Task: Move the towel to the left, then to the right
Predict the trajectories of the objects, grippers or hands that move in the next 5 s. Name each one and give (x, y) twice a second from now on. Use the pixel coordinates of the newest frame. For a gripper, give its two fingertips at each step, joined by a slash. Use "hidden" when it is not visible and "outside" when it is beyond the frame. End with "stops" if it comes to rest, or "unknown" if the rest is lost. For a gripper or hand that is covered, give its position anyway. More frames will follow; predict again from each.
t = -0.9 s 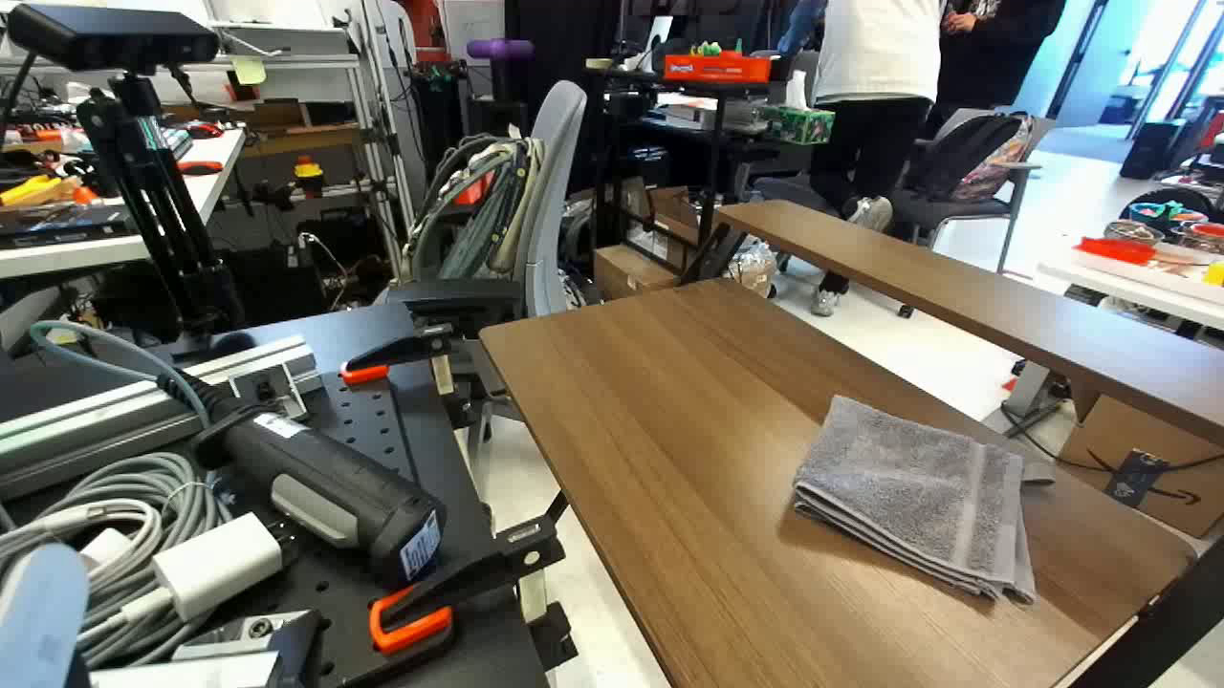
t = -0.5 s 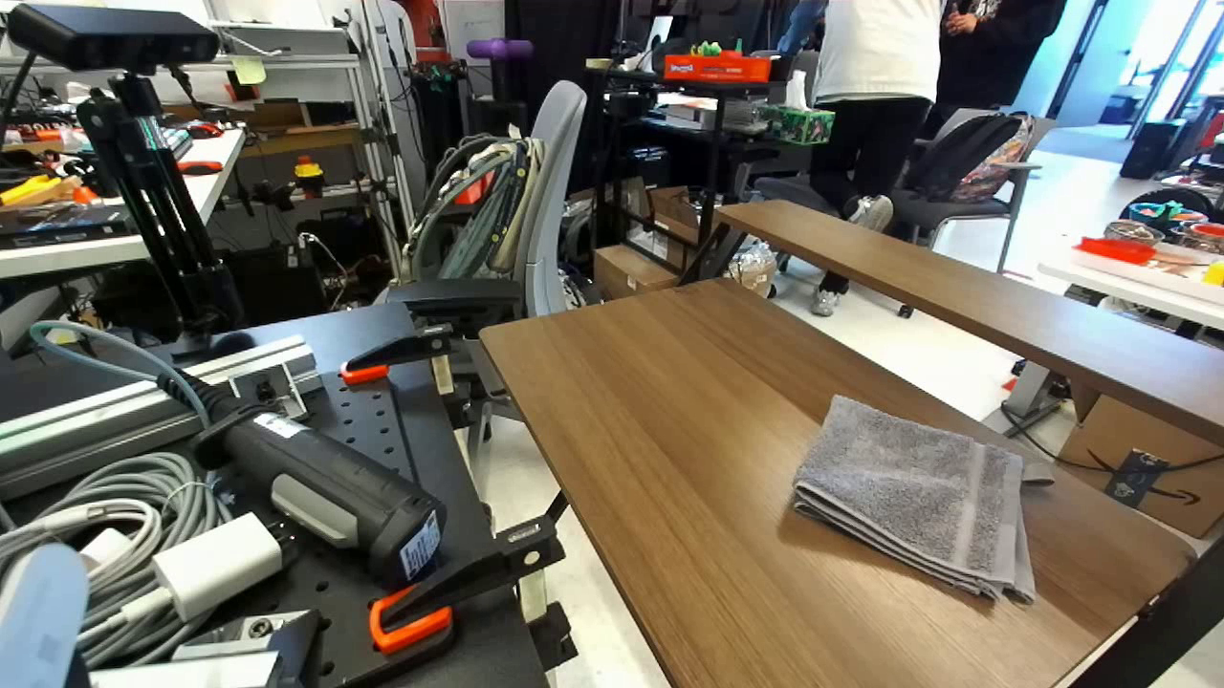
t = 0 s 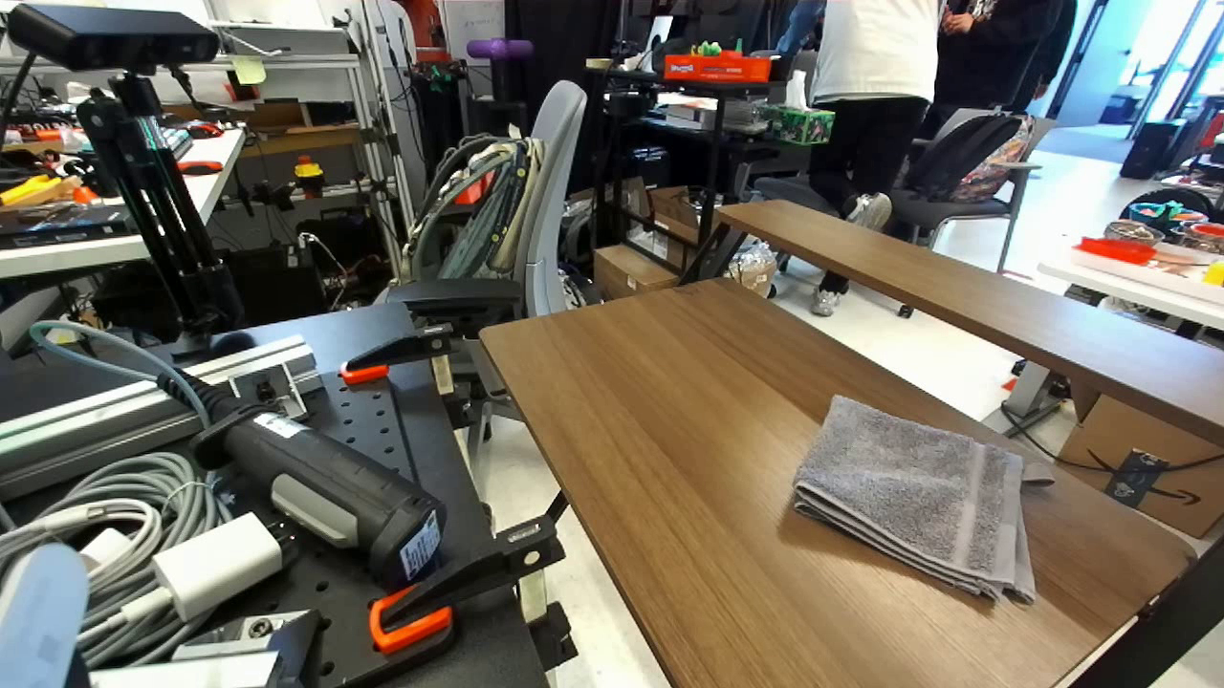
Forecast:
folded gray towel: (914, 495) (914, 495) (914, 495) (914, 495) (914, 495) (914, 495) (914, 495) (914, 495) (890, 479) (828, 438) (761, 394)
gripper: outside outside (725, 116)/(680, 95) (806, 196)/(756, 167) (862, 228)/(817, 187) (896, 370)/(854, 312) (964, 449)/(922, 381) (937, 515)/(901, 444) (881, 510)/(849, 445) (806, 477)/(775, 423) (749, 436)/(719, 394)

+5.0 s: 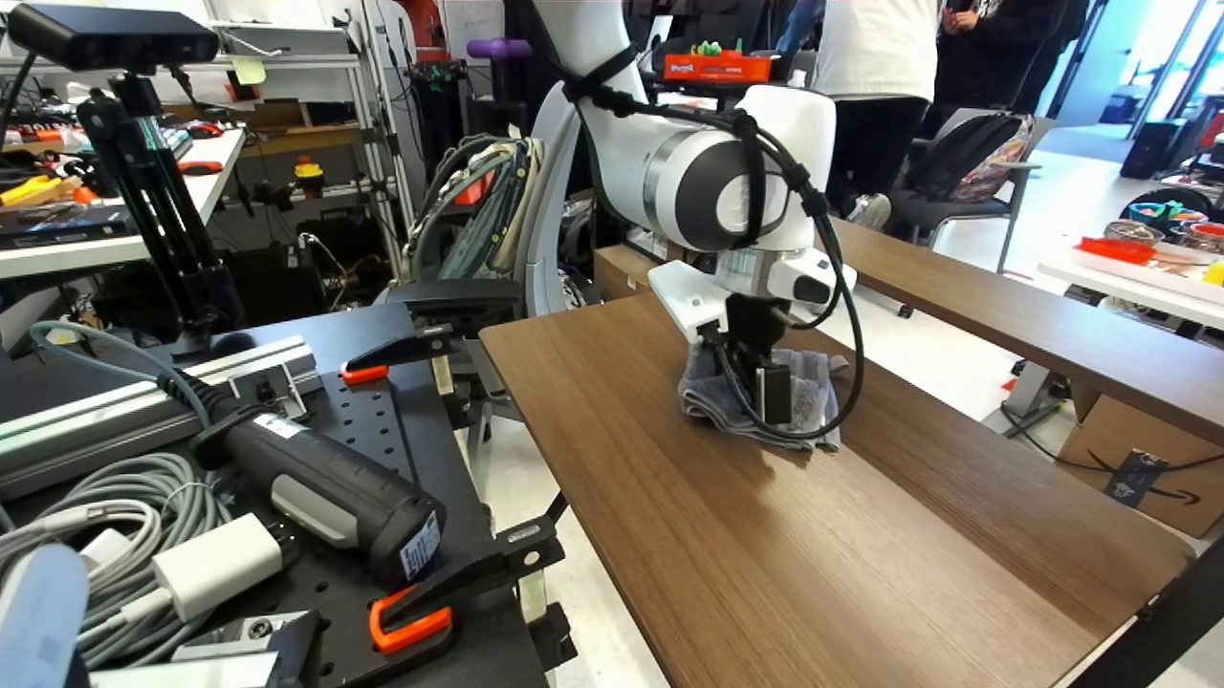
folded gray towel: (761, 394) (706, 363) (667, 356) (662, 355) (662, 355) (665, 355) (679, 354) (719, 368) (757, 388) (779, 406) (800, 424)
gripper: (749, 436)/(719, 394) (697, 402)/(667, 368) (665, 374)/(636, 344) (656, 313)/(626, 285) (663, 312)/(633, 280) (658, 365)/(630, 330) (667, 379)/(639, 344) (710, 393)/(680, 356) (771, 426)/(736, 383) (819, 458)/(779, 408) (796, 456)/(753, 406)

